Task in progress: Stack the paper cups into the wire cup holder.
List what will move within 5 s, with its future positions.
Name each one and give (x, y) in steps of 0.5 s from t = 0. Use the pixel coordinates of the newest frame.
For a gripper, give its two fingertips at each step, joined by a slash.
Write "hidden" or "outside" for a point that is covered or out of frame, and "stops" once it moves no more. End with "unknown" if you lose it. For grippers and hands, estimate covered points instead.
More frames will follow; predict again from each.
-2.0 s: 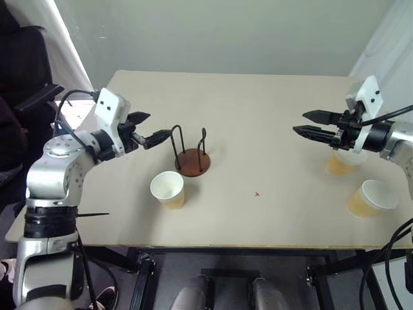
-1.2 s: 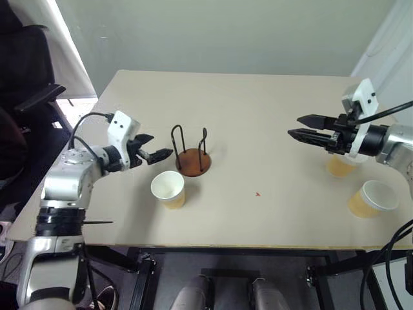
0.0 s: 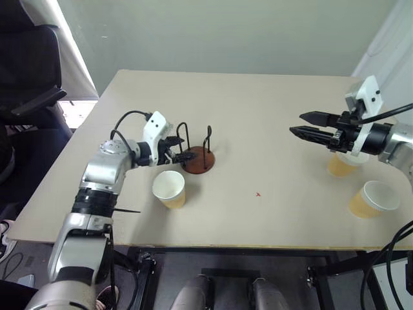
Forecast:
wire cup holder with wooden base: (196, 151) (197, 152) (199, 149) (229, 149) (261, 158) (269, 170) stops
yellow paper cup: (373, 199) (373, 199) (376, 200) (379, 202) stops
left gripper: (185, 140)/(197, 155) (199, 142)/(201, 146) (209, 131)/(209, 133) (254, 130)/(254, 132) (279, 141)/(280, 143) (284, 164)/(286, 168) (275, 164)/(281, 177) (266, 159)/(272, 180) (258, 156)/(261, 179) (242, 143)/(243, 166) (232, 115)/(238, 139)
right gripper: (299, 116)/(289, 129) (301, 116)/(291, 129) (304, 115)/(294, 128) (319, 118)/(307, 132) (328, 127)/(316, 140) (338, 143)/(327, 157) (337, 141)/(326, 155) (336, 140)/(325, 154) (339, 139)/(328, 153) (341, 139)/(331, 154) (347, 142)/(337, 159)

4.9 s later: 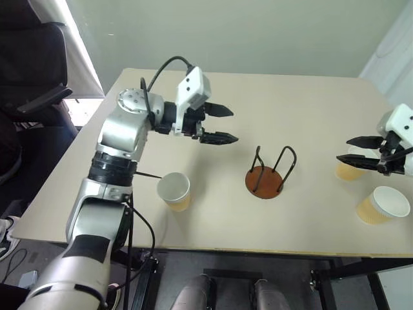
yellow paper cup: (354, 163) (354, 163) (353, 158) (351, 149) (347, 131) (322, 126) (296, 138) (282, 151) (268, 167) stops
left gripper: (234, 114)/(239, 139) (227, 115)/(233, 139) (223, 117)/(228, 140) (218, 118)/(223, 141) (213, 120)/(219, 143) (212, 120)/(217, 144) (212, 121)/(217, 144) (213, 121)/(218, 144) (214, 121)/(219, 144) (219, 127)/(224, 150) (222, 128)/(226, 151)
right gripper: (346, 142)/(336, 157) (353, 143)/(339, 167) (356, 144)/(343, 165) (354, 143)/(344, 157) (350, 133)/(341, 141) (326, 131)/(317, 139) (301, 144)/(293, 153) (286, 154)/(280, 165) (271, 120)/(265, 154) (343, 149)/(330, 178) (372, 179)/(358, 207)

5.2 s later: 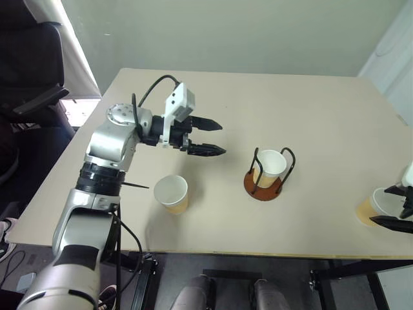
yellow paper cup: (383, 207) (383, 207) (378, 198) (355, 147) (317, 120) (291, 135) (284, 148) (278, 156) (272, 162) stops
left gripper: (223, 128)/(226, 151) (222, 128)/(226, 151) (220, 127)/(224, 150) (219, 127)/(223, 150) (219, 127)/(224, 150) (219, 127)/(224, 150) (219, 127)/(223, 150) (218, 126)/(222, 149) (208, 120)/(210, 145) (189, 124)/(186, 153) (174, 156)/(165, 187)
right gripper: (384, 191)/(369, 218) (387, 202)/(375, 224) (367, 204)/(359, 210) (353, 153)/(341, 161) (318, 128)/(305, 139) (293, 143)/(282, 154) (286, 156)/(277, 165) (277, 153)/(272, 165) (273, 135)/(270, 153) (284, 125)/(280, 144) (290, 130)/(288, 150)

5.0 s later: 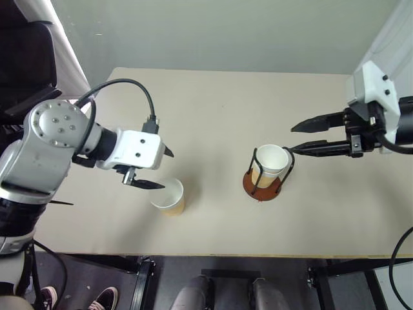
yellow paper cup: (168, 196) (168, 196) (168, 196) (168, 196) (168, 196) (168, 196) (170, 191) (177, 172) (188, 130) (219, 95) (257, 97)
left gripper: (174, 156)/(165, 187) (171, 169)/(160, 200) (161, 183)/(150, 214) (162, 189)/(150, 220) (166, 188)/(154, 218) (169, 190)/(157, 216) (172, 191)/(165, 209) (175, 182)/(175, 187) (185, 138)/(187, 144) (215, 102)/(218, 109) (251, 103)/(254, 111)
right gripper: (290, 130)/(288, 150) (297, 128)/(295, 147) (296, 128)/(294, 147) (293, 139)/(293, 159) (292, 159)/(295, 181) (292, 170)/(298, 193) (293, 164)/(299, 187) (299, 145)/(302, 167) (305, 135)/(305, 156) (307, 139)/(305, 158) (315, 137)/(311, 156)

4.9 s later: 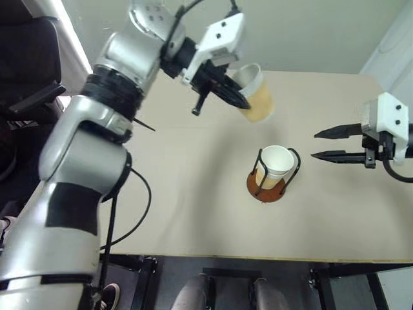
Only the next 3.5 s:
yellow paper cup: (252, 94) (274, 112) (283, 124) (282, 134) (282, 144) (280, 152) (279, 159) (278, 160)
left gripper: (247, 100)/(250, 108) (268, 117)/(271, 126) (276, 127)/(279, 138) (276, 136)/(277, 147) (277, 145)/(276, 156) (276, 134)/(273, 151) (276, 92)/(269, 124) (169, 101)/(185, 116)
right gripper: (314, 136)/(310, 155) (319, 138)/(315, 158) (324, 141)/(319, 161) (343, 136)/(336, 156) (362, 130)/(353, 151) (364, 126)/(354, 146) (348, 121)/(339, 141) (342, 123)/(330, 131)

